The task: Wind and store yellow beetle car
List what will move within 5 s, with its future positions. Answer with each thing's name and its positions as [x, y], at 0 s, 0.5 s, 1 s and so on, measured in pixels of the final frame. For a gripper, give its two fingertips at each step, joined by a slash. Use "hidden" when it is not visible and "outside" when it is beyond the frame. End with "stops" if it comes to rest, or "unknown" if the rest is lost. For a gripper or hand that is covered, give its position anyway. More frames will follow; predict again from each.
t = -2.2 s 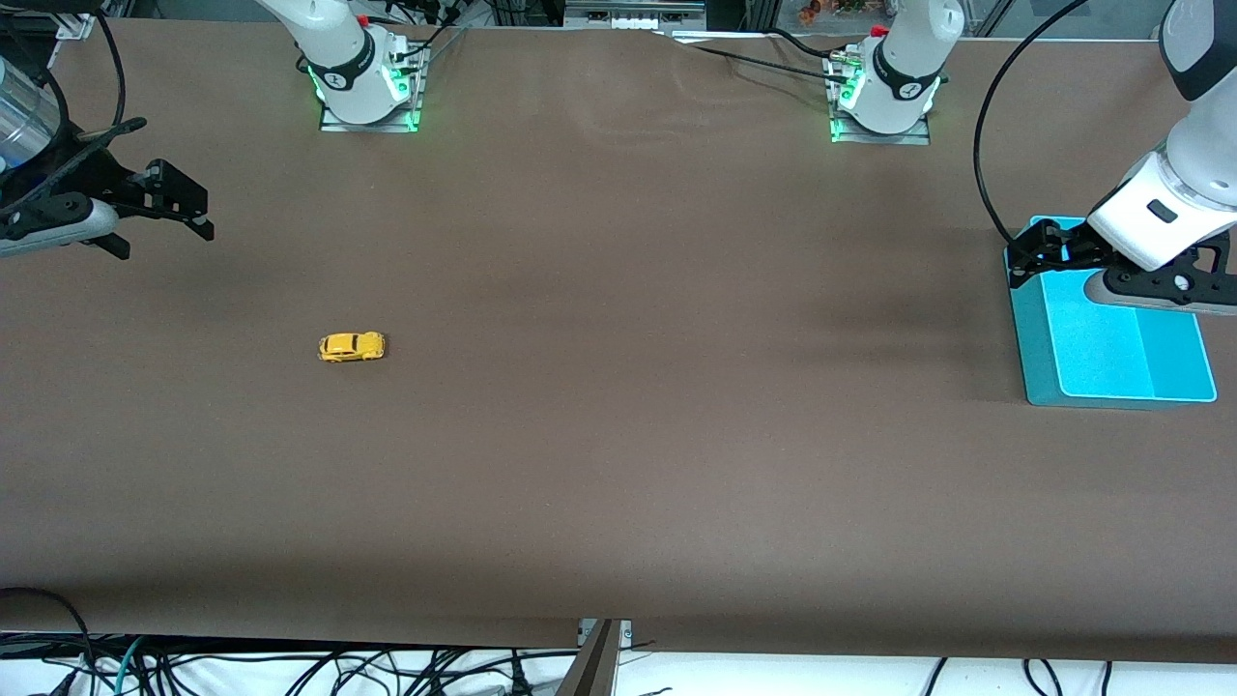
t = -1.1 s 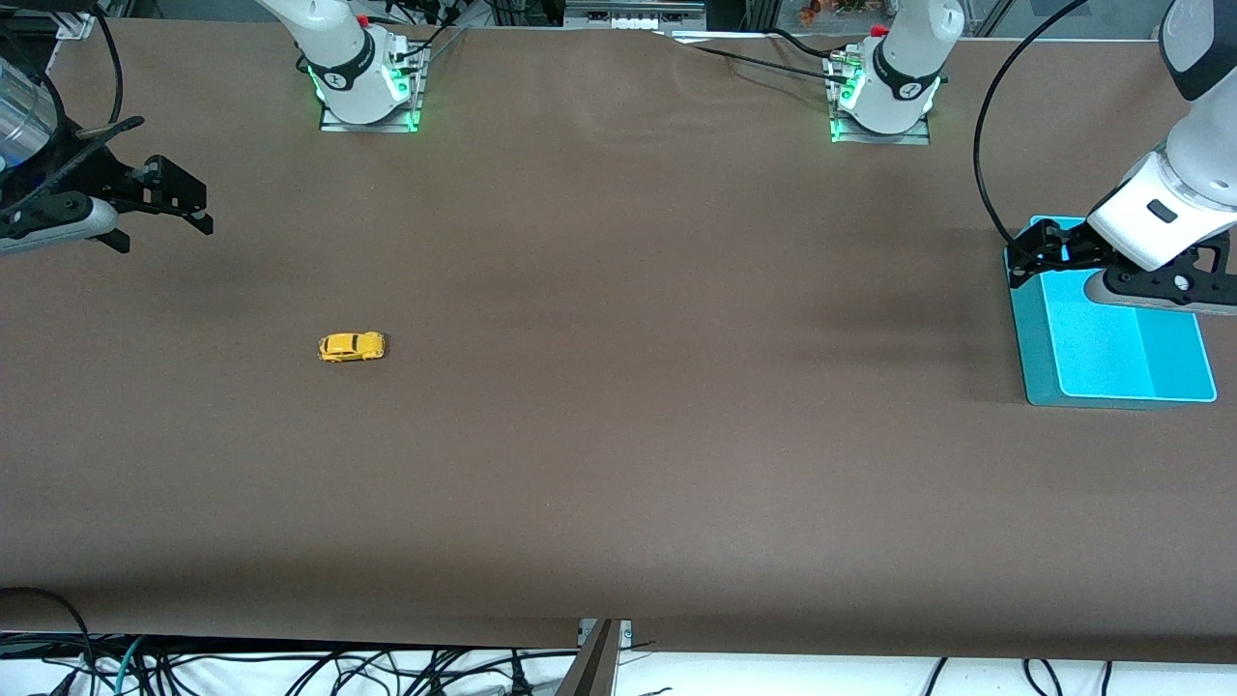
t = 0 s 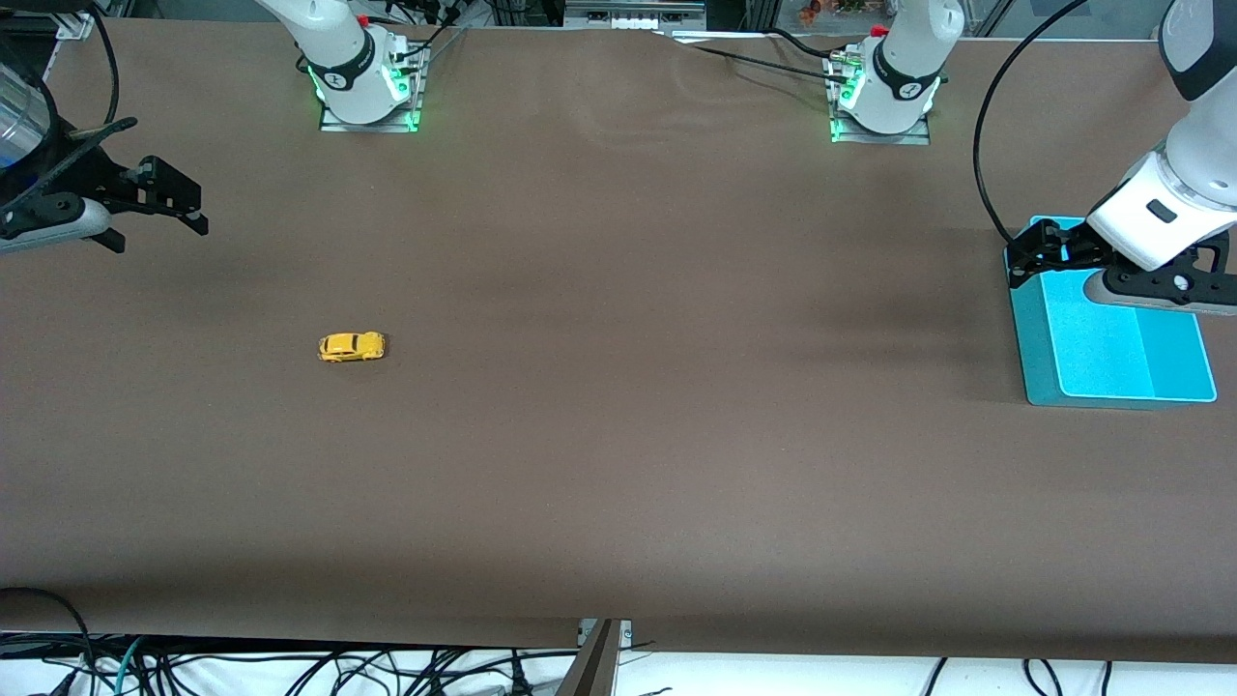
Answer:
robot's right gripper: [126, 246]/[202, 229] [126, 246]/[202, 229] [135, 250]/[209, 234] [200, 295]/[264, 271] [271, 331]/[317, 292] [303, 359]/[328, 311] [322, 367]/[338, 320] [331, 367]/[344, 322] [342, 355]/[347, 334] stops

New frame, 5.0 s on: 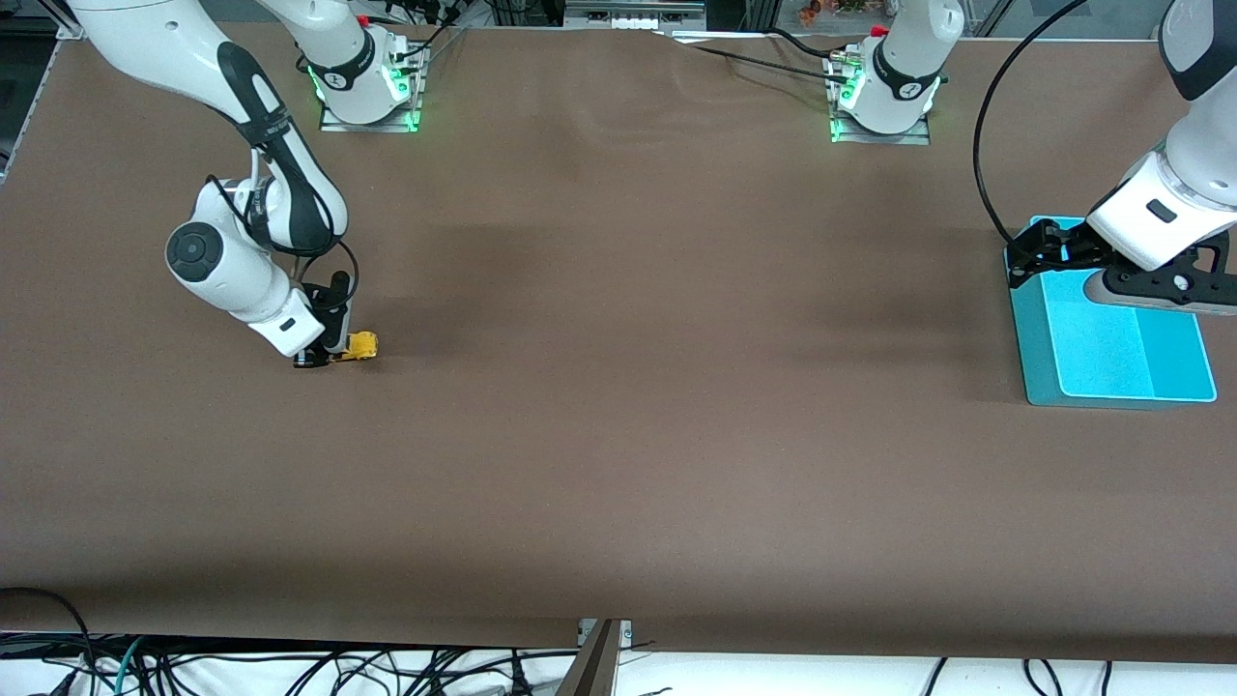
yellow toy beetle car: [346, 346] [321, 349] [290, 350] [266, 350] [266, 349] [297, 346] [487, 350] [743, 353] [958, 356] [968, 356] [977, 356]
robot's right gripper: [334, 356]/[338, 336] [310, 358]/[313, 338] [277, 359]/[281, 338] [243, 358]/[248, 338] [244, 359]/[249, 338] [265, 370]/[270, 326] [258, 389]/[263, 340] [227, 378]/[241, 325] [187, 345]/[215, 288] [158, 313]/[206, 260] [157, 275]/[224, 240]

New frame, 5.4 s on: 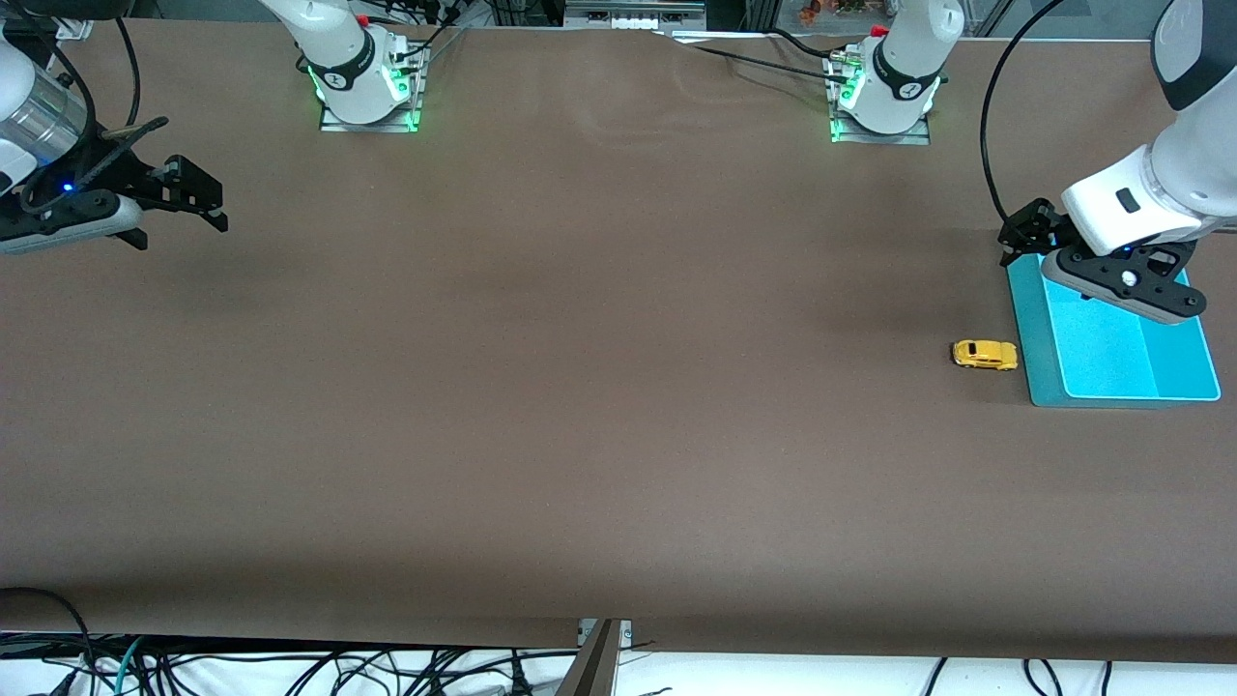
yellow toy beetle car: [986, 356] [986, 356] [986, 356] [986, 356] [986, 356] [986, 356] [986, 356] [986, 356] [1016, 351] [1058, 344] [1128, 322]
robot's left gripper: [1009, 260]/[1084, 289] [1010, 260]/[1071, 303] [997, 272]/[1036, 324] [999, 313]/[1012, 367] [996, 333]/[1005, 383] [988, 332]/[996, 381] [980, 334]/[986, 373] [982, 344]/[985, 368] [991, 337]/[993, 363] [1060, 328]/[1065, 356] [1128, 307]/[1134, 334]
robot's right gripper: [148, 244]/[221, 226] [144, 239]/[217, 226] [134, 238]/[209, 225] [117, 239]/[195, 228] [119, 252]/[197, 240] stops

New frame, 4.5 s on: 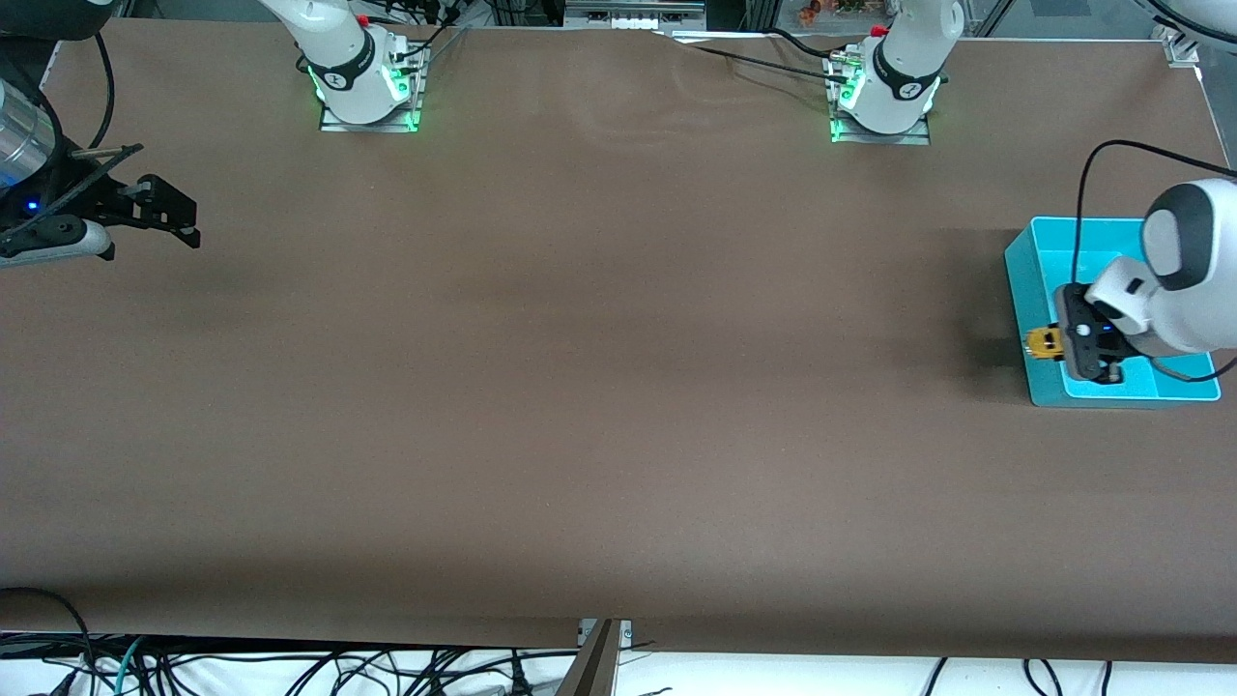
yellow toy beetle car: [1057, 344] [1127, 323] [1113, 329] [1095, 331] stops
robot's left gripper: [1058, 328]/[1064, 356] [1127, 307]/[1134, 334] [1105, 314]/[1110, 339] [1094, 318]/[1099, 342] [1100, 308]/[1111, 354] [1140, 291]/[1153, 344] [1151, 268]/[1168, 329] [1079, 255]/[1113, 314] [1044, 251]/[1105, 299] [1038, 277]/[1115, 308] [1005, 271]/[1086, 279]

